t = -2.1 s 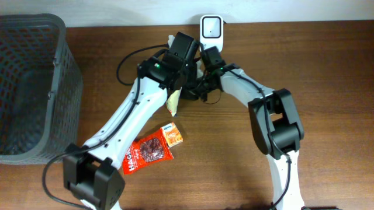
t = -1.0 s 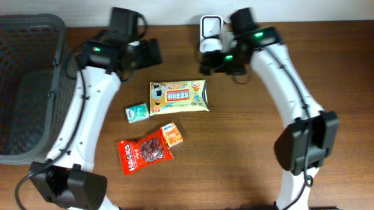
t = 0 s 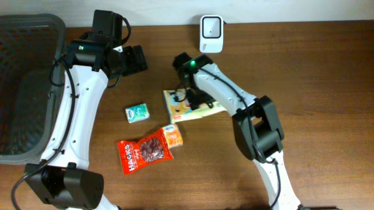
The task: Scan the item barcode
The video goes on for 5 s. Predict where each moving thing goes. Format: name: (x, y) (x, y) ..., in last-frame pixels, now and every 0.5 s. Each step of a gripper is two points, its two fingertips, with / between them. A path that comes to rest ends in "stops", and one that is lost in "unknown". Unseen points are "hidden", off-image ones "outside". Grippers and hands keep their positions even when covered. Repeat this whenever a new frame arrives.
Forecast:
yellow snack bag: (195, 104) (210, 107) (216, 108) (215, 108) (214, 107) (213, 103) (227, 91) (243, 93) (245, 101) (245, 101) (249, 100)
robot's left gripper: (110, 72)/(140, 63) (129, 87)/(151, 79) (147, 90)/(172, 85) (141, 91)/(168, 86) (141, 91)/(168, 86) (141, 91)/(168, 86) (138, 91)/(166, 85) stops
robot's right gripper: (203, 106)/(222, 99) (210, 99)/(237, 97) (200, 92)/(220, 100) (204, 99)/(218, 117) (211, 103)/(218, 113) (221, 104)/(222, 104) (230, 83)/(230, 83) (249, 98)/(265, 103) (236, 96)/(261, 101) (234, 101)/(255, 106) (247, 101)/(248, 101)

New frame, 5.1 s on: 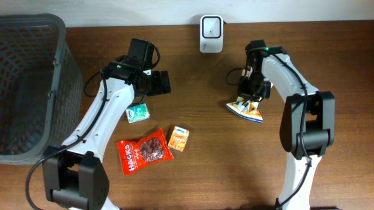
yellow snack bag: (250, 100) (237, 83) (232, 76) (232, 75) (231, 74) (242, 71) (257, 82) (277, 93) (286, 92) (261, 92) (227, 86)
robot's right gripper: (247, 101)/(247, 101) (233, 88)/(233, 88) (229, 83)/(229, 83) (229, 82)/(229, 82) (229, 83)/(229, 83) (239, 73)/(239, 74) (250, 81)/(250, 81) (270, 95)/(271, 95) (283, 93)/(283, 93) (260, 89)/(260, 89) (221, 91)/(222, 91)

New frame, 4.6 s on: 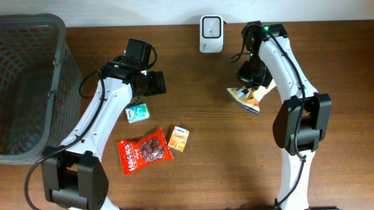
yellow snack bag: (252, 93) (220, 85) (221, 81) (224, 81) (222, 68) (219, 45) (217, 27) (220, 26) (221, 29) (223, 20) (219, 27)
robot's right gripper: (251, 90)/(251, 90) (218, 90)/(218, 90) (218, 87)/(218, 88) (224, 92)/(224, 92) (232, 72)/(233, 72) (212, 44)/(212, 44) (214, 27)/(214, 27) (216, 27)/(216, 27) (217, 32)/(217, 32) (219, 15)/(219, 15) (212, 28)/(212, 29)

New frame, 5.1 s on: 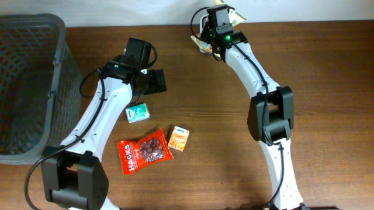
yellow snack bag: (218, 29) (218, 24) (224, 21) (227, 31) (225, 26) (224, 21) (255, 42) (308, 82) (361, 121) stops
robot's right gripper: (212, 31)/(212, 31) (212, 21)/(213, 21) (218, 23)/(218, 23) (220, 33)/(221, 33) (215, 28)/(215, 28) (213, 32)/(213, 32) outside outside (368, 98)/outside outside (308, 40)/(331, 61)

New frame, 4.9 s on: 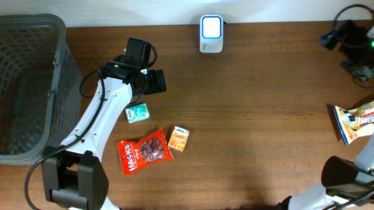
small orange tissue pack: (179, 138) (179, 138) (179, 138) (179, 138) (182, 141) (186, 140) (191, 140) (196, 141) (205, 139) stops
robot's left gripper: (132, 89)/(160, 84) (137, 90)/(164, 84) (156, 109)/(183, 112) (166, 131)/(181, 132) (176, 140)/(188, 141) (194, 126)/(209, 129) (172, 129)/(188, 132) (185, 139)/(194, 141) (201, 129)/(203, 129) (170, 116)/(182, 118) (140, 86)/(171, 88)
robot's right gripper: (315, 40)/(337, 61) (305, 40)/(328, 60) (305, 40)/(328, 60) (305, 40)/(329, 60) (305, 40)/(329, 60) (305, 40)/(329, 60) (305, 40)/(329, 60) (305, 40)/(329, 60) (305, 40)/(329, 60) (305, 40)/(329, 60) (306, 36)/(328, 58)

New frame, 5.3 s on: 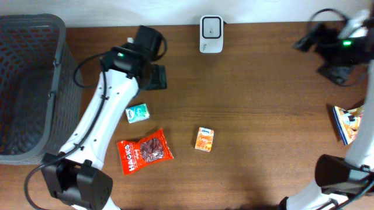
small orange tissue pack: (205, 139) (205, 139) (205, 139) (205, 139) (205, 138) (198, 120) (186, 111) (182, 113) (185, 115) (186, 116) (196, 110)
robot's left gripper: (126, 83)/(157, 81) (122, 82)/(152, 78) (104, 83)/(134, 75) (95, 85)/(125, 76) (94, 85)/(124, 76) (106, 89)/(134, 79) (128, 89)/(157, 84) (158, 100)/(183, 102) (177, 113)/(199, 125) (180, 115)/(195, 124) (182, 116)/(183, 117)
robot's right gripper: (292, 46)/(315, 68) (201, 117)/(224, 113) (195, 130)/(206, 127) (195, 139)/(206, 137) (202, 141)/(204, 141) (193, 117)/(194, 117) (194, 105)/(202, 106) (236, 84)/(257, 90) (275, 78)/(298, 92) stops

